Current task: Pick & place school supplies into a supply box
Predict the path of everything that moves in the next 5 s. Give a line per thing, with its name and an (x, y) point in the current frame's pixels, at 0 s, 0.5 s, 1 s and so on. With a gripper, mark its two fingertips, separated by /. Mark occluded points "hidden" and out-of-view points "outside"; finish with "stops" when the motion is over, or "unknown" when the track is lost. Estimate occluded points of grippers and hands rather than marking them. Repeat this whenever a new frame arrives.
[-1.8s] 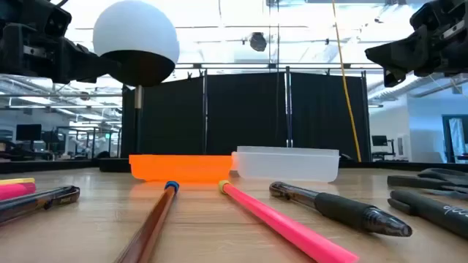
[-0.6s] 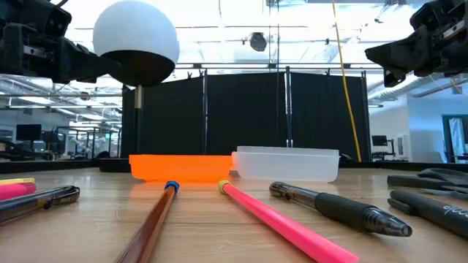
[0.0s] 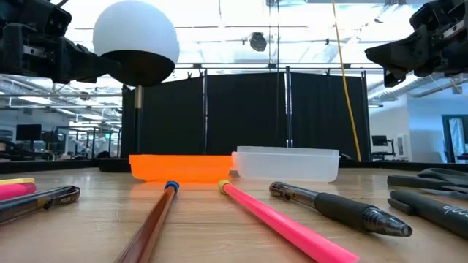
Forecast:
robot's left gripper: (120, 65)/(119, 65) (120, 65)/(119, 65) (120, 65)/(119, 65) (120, 65)/(119, 65) (120, 65)/(119, 65) (120, 65)/(119, 65) (120, 65)/(119, 65) (119, 40)/(119, 39) (118, 47)/(118, 46) (11, 78)/(12, 78) outside

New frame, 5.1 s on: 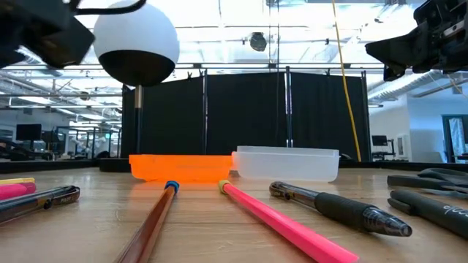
yellow marker: (15, 182) (15, 182) (16, 183) (18, 183) (50, 140) (89, 85) (254, 85) (252, 111) (265, 113) hidden hidden
robot's left gripper: outside outside outside outside outside (120, 86)/(123, 85) (259, 91)/(261, 89) (256, 113)/(258, 112) (258, 111)/(260, 110) (274, 138)/(276, 137) (275, 154)/(277, 153)
robot's right gripper: (365, 52)/(365, 52) (365, 52)/(365, 52) (365, 52)/(365, 52) (365, 53)/(365, 53) (365, 53)/(365, 53) (365, 54)/(365, 54) (364, 57)/(364, 57) (364, 59)/(364, 59) (364, 61)/(364, 61) stops

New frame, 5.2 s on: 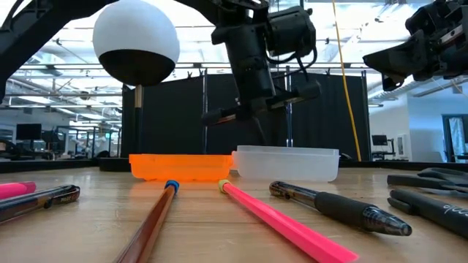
robot's left gripper: (274, 158)/(279, 157) (272, 160)/(278, 159) (272, 175)/(278, 173) (272, 176)/(278, 174) (268, 162)/(286, 158) (256, 21)/(261, 18) outside (152, 7)/(152, 6) (135, 47)/(135, 47) (125, 68)/(124, 67) (127, 59)/(126, 59)
robot's right gripper: (364, 65)/(364, 65) (364, 66)/(364, 66) (364, 68)/(364, 68) (364, 69)/(364, 69) (364, 68)/(364, 68) (364, 68)/(364, 68) (364, 73)/(364, 73) (364, 70)/(364, 70) (362, 57)/(362, 57) (362, 73)/(362, 73) (356, 54)/(356, 54)

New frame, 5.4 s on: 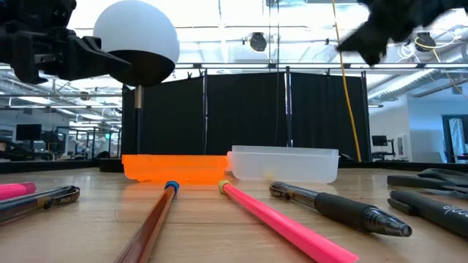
black scissors: (434, 183) (434, 183) (434, 183) (434, 183) (434, 183) (434, 183) (434, 183) (433, 184) (426, 180) (408, 156) (349, 145)
robot's left gripper: (131, 64)/(131, 64) (132, 65)/(132, 65) (132, 65)/(132, 65) (133, 62)/(132, 62) (133, 62)/(132, 62) (132, 66)/(132, 66) (132, 66)/(132, 66) (132, 66)/(132, 66) (132, 69)/(131, 69) (130, 75)/(130, 76) (130, 75)/(130, 75)
robot's right gripper: (334, 38)/(334, 38) (367, 7)/(367, 7) (427, 63)/(427, 63) (384, 124)/(397, 124) (395, 159)/(419, 161) (405, 152)/(429, 153) (412, 168)/(436, 168) (417, 190)/(429, 186) (443, 208)/(448, 207) (392, 128)/(395, 130) (293, 72)/(295, 74)

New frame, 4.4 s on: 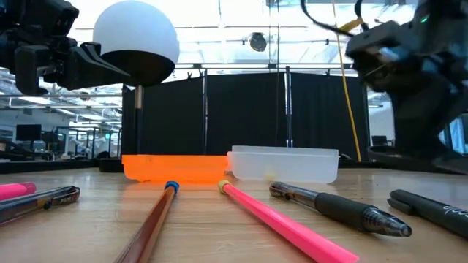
yellow marker: (268, 175) (268, 175) (268, 175) (268, 175) (275, 176) (289, 176) (295, 176) hidden hidden hidden hidden
black scissors: (420, 159) (361, 147) (301, 135) (287, 139) (286, 143) hidden hidden hidden hidden hidden hidden
clear supply box with orange lid: (231, 166) (231, 166) (231, 166) (231, 166) (236, 164) (244, 163) stops
robot's left gripper: (130, 75)/(130, 76) (130, 75)/(130, 76) (131, 77)/(130, 77) (131, 75)/(130, 76) (131, 75)/(130, 76) (131, 75)/(131, 75) (131, 76)/(130, 76) (132, 69)/(132, 70) (134, 56)/(134, 56) (135, 58)/(135, 57) (134, 64)/(134, 63)
robot's right gripper: (397, 142)/(400, 143) (305, 68)/(307, 71) (282, 108)/(284, 110) (281, 130)/(283, 131) (281, 137)/(283, 138) (284, 157)/(288, 159) (275, 139)/(281, 143) (288, 83)/(290, 86) (310, 44)/(310, 44) (326, 65)/(326, 65) (349, 61)/(349, 61)

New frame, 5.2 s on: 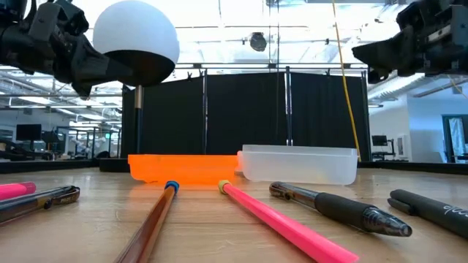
pink highlighter: (15, 191) (15, 191) (15, 191) (15, 191) (15, 191) (19, 191) (30, 163) (85, 94) (251, 59) (284, 125) hidden
robot's left gripper: (133, 72)/(132, 71) (115, 58)/(115, 58) outside outside outside outside outside (75, 73)/(79, 70) (269, 71)/(271, 68) (288, 137)/(290, 135) (286, 150)/(288, 148)
robot's right gripper: (353, 53)/(353, 53) (354, 48)/(354, 48) (354, 48)/(354, 48) (354, 40)/(354, 40) (354, 39)/(354, 39) (354, 39)/(354, 39) (354, 39)/(354, 39) (354, 39)/(354, 39) (353, 45)/(353, 45) (353, 50)/(353, 50) (353, 49)/(353, 49)

